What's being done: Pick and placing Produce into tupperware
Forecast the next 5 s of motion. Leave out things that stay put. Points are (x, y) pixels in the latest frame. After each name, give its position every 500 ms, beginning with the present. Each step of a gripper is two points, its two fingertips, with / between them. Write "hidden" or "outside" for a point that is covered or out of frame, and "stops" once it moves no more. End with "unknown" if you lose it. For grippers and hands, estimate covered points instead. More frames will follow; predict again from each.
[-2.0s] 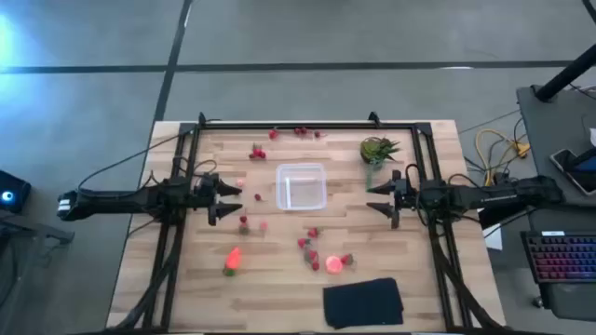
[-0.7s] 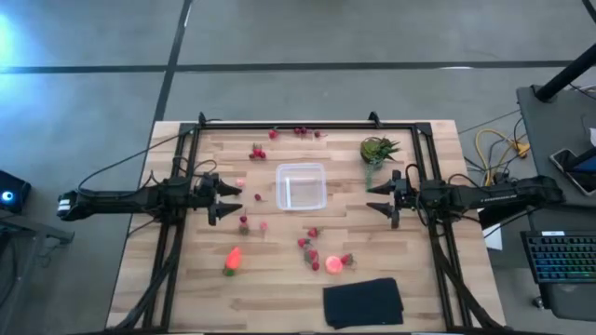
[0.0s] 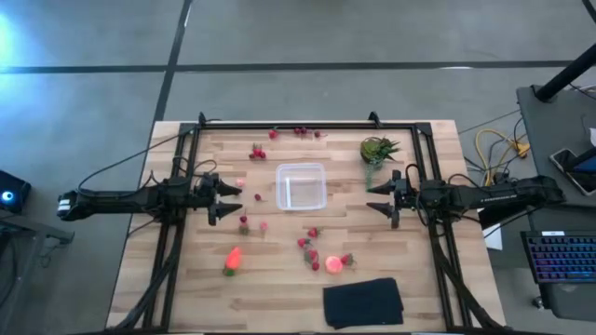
robot's right gripper: (366, 203)/(367, 191) (366, 203)/(367, 191) (377, 171)/(374, 169) (403, 166)/(394, 158) (384, 153)/(385, 144) (384, 139)/(386, 130) (369, 171)/(374, 158) (376, 232)/(378, 215) (362, 271)/(361, 251) (349, 272)/(350, 252) (348, 265)/(349, 248)

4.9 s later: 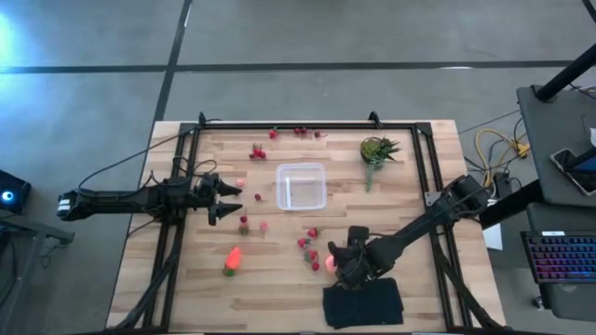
robot's right gripper: (346, 265)/(348, 247) (349, 263)/(350, 249) (348, 259)/(349, 249) (327, 231)/(331, 222) (305, 192)/(311, 185) (314, 200)/(320, 182) (349, 235)/(354, 215) (348, 260)/(348, 239) (347, 271)/(343, 250) (335, 278)/(332, 256) (332, 277)/(332, 254)

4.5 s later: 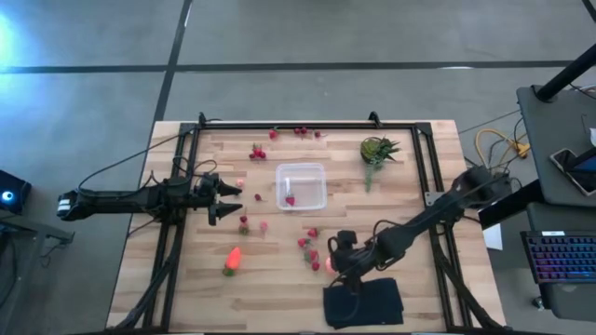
pink peach: (333, 264) (333, 264) (333, 264) (333, 264) hidden hidden hidden (308, 177) stops
robot's right gripper: (335, 278)/(332, 256) (332, 277)/(332, 254) (332, 269)/(334, 246) (330, 267)/(334, 248) (330, 264)/(333, 249) (328, 260)/(331, 246) (309, 207)/(316, 193) (302, 201)/(308, 181) (315, 242)/(315, 224) (314, 242)/(315, 228) (313, 244)/(314, 229)

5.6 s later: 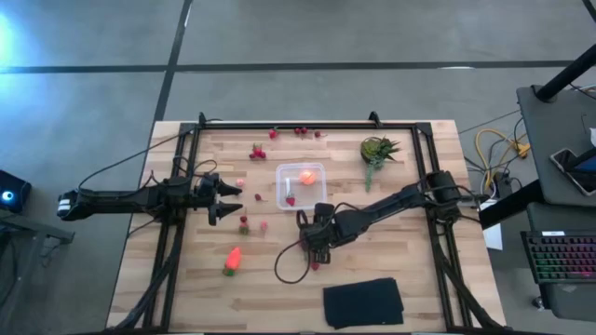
robot's right gripper: (312, 241)/(313, 227) (312, 242)/(313, 228) (314, 235)/(315, 224) (315, 234)/(316, 224) (305, 225)/(306, 219) (305, 191)/(309, 184) (301, 216)/(308, 202) (303, 244)/(308, 230) (300, 251)/(304, 236) stops

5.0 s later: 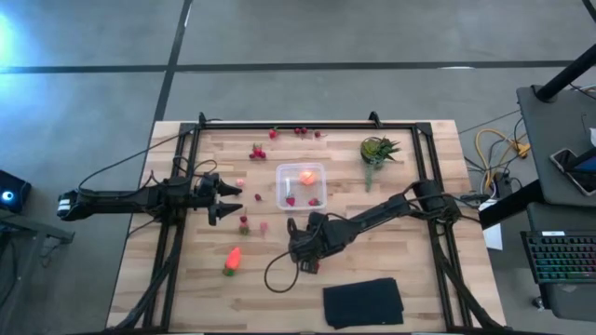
robot's right gripper: (304, 249)/(307, 237) (303, 245)/(306, 236) (301, 244)/(303, 236) (300, 241)/(305, 227) (299, 241)/(303, 228) (299, 237)/(301, 228) (286, 218)/(290, 210) (296, 186)/(302, 179) (297, 219)/(305, 202) (318, 259)/(326, 243) (314, 263)/(327, 253)

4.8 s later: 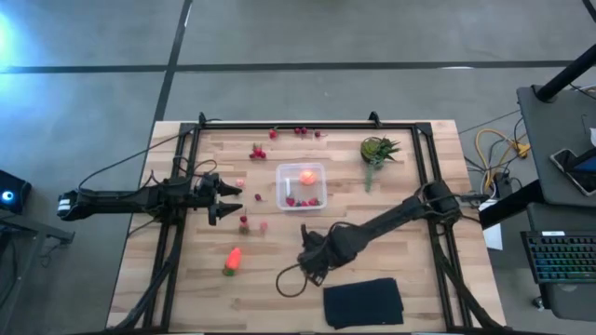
robot's right gripper: (317, 263)/(326, 250) (308, 260)/(321, 252) (309, 255)/(320, 244) (307, 257)/(319, 247) (310, 259)/(321, 248) (310, 262)/(318, 251) (309, 260)/(317, 249) (308, 258)/(316, 248) (307, 257)/(312, 250) (289, 217)/(295, 210) (291, 187)/(302, 177)

